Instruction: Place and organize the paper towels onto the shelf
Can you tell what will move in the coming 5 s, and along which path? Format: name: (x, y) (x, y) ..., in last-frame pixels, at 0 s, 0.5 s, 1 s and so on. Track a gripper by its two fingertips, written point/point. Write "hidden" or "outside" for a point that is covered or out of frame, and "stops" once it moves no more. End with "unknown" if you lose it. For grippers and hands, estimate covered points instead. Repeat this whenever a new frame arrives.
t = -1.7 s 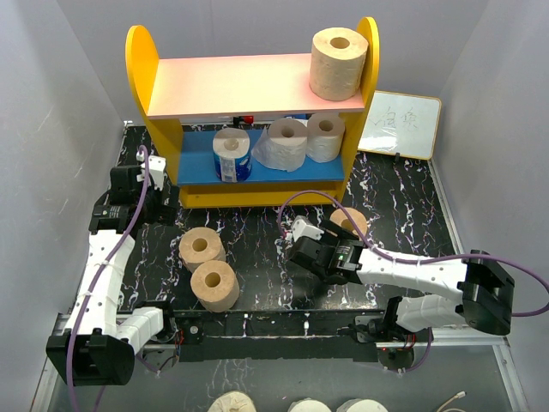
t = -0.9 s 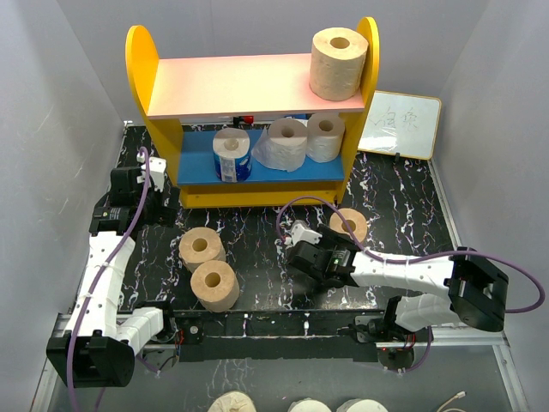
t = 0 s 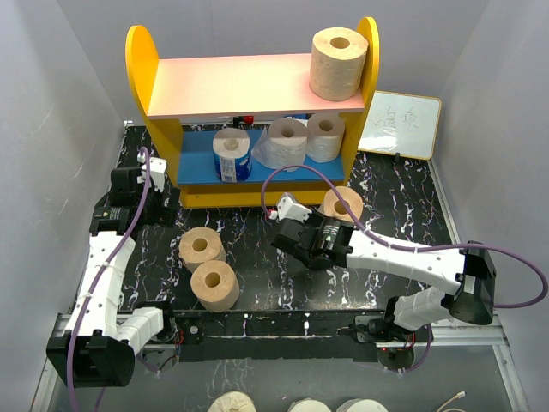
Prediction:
brown paper towel roll: (341, 207) (308, 192) (283, 173) (274, 141) (282, 97) (285, 67) (283, 60) (280, 56) stops
robot's left gripper: (140, 207)/(172, 214) (140, 203)/(172, 210) (140, 204)/(172, 211) (140, 204)/(172, 210) (142, 204)/(174, 210) (142, 204)/(174, 210) (142, 204)/(174, 210) (140, 196)/(172, 204) (160, 221)/(178, 247) (191, 229)/(200, 261) (208, 235)/(217, 267)
robot's right gripper: (332, 220)/(333, 220) (289, 214)/(289, 213) (272, 195)/(272, 194) (269, 158)/(269, 157) (276, 102)/(276, 101) (275, 85)/(275, 85) (272, 85)/(287, 69) (253, 95)/(279, 70) (290, 186)/(325, 168) (332, 219)/(357, 207) (348, 231)/(368, 222)

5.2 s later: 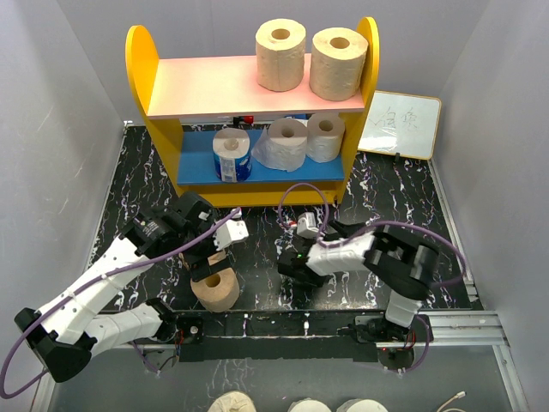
brown paper towel roll: (203, 252) (203, 252) (203, 252) (203, 252) (205, 252) (213, 243) (227, 226) (231, 219) (230, 213) stops
brown paper towel roll: (215, 286) (215, 286) (219, 289) (219, 289) (218, 287) (228, 275) (250, 249) (262, 236) stops
robot's left gripper: (208, 239)/(216, 271) (204, 239)/(216, 268) (210, 243)/(221, 272) (208, 244)/(219, 274) (207, 246)/(218, 275) (219, 238)/(230, 265) (237, 210)/(252, 235) (242, 190)/(264, 210) (215, 207)/(225, 236) (223, 213)/(227, 242) (232, 218)/(234, 240)
robot's right gripper: (345, 231)/(364, 223) (353, 223)/(378, 221) (356, 219)/(384, 220) (356, 220)/(383, 220) (356, 220)/(382, 220) (356, 220)/(382, 220) (374, 210)/(408, 216) (397, 212)/(434, 222) (391, 212)/(428, 218) (394, 212)/(430, 218) (396, 212)/(432, 219)

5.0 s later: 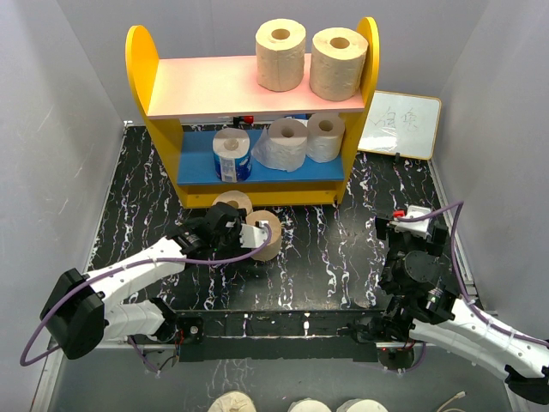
brown paper towel roll: (233, 212) (234, 213) (234, 219) (224, 211) (216, 158) (211, 132) (227, 110) (201, 69) (174, 56) stops
brown paper towel roll: (262, 236) (262, 236) (265, 242) (266, 247) stops
robot's left gripper: (233, 218)/(235, 239) (236, 221)/(237, 225) (230, 237)/(230, 238) (218, 224)/(218, 225) (209, 170)/(209, 171) (203, 148)/(203, 148) (220, 122)/(220, 123) (196, 86)/(196, 86) (165, 70)/(165, 70) (153, 34)/(162, 57) (172, 105)/(184, 146)
robot's right gripper: (398, 212)/(434, 220) (400, 212)/(435, 220) (402, 213)/(438, 221) (405, 213)/(440, 222) (405, 214)/(441, 223) (405, 214)/(441, 223) (409, 214)/(445, 224) stops

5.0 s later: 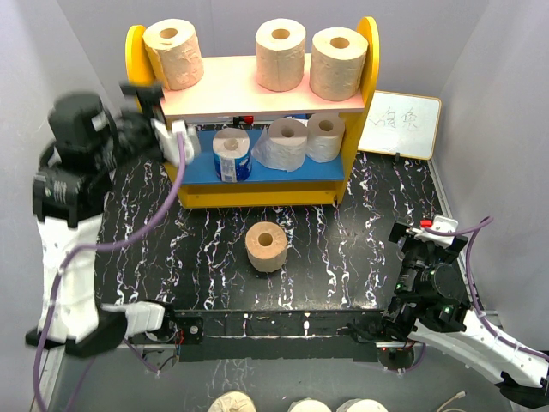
brown paper towel roll: (266, 247) (266, 247) (266, 247) (266, 247) (266, 247) (269, 245) (274, 240) (283, 208) (276, 174) (277, 134) (258, 97)
robot's left gripper: (165, 84)/(180, 126) (238, 208)/(233, 243) (263, 232)/(254, 262) (273, 237)/(264, 262) (275, 251)/(262, 272) (279, 246)/(270, 262) (276, 250)/(276, 251) (284, 217)/(283, 218) (277, 180)/(276, 181) (278, 148)/(277, 149) (245, 104)/(245, 105)

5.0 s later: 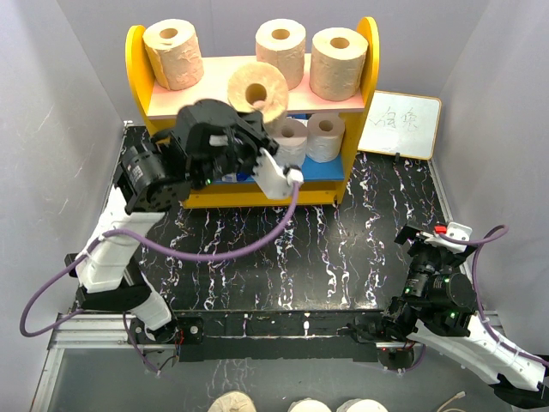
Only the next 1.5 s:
brown paper towel roll: (258, 97) (222, 65) (230, 61) (231, 61)
robot's left gripper: (259, 116)/(259, 117) (224, 79)/(224, 80) (236, 64)/(237, 74) (212, 22)/(225, 65)
robot's right gripper: (416, 216)/(451, 228) (414, 216)/(449, 227) (414, 216)/(449, 227) (404, 212)/(442, 223)

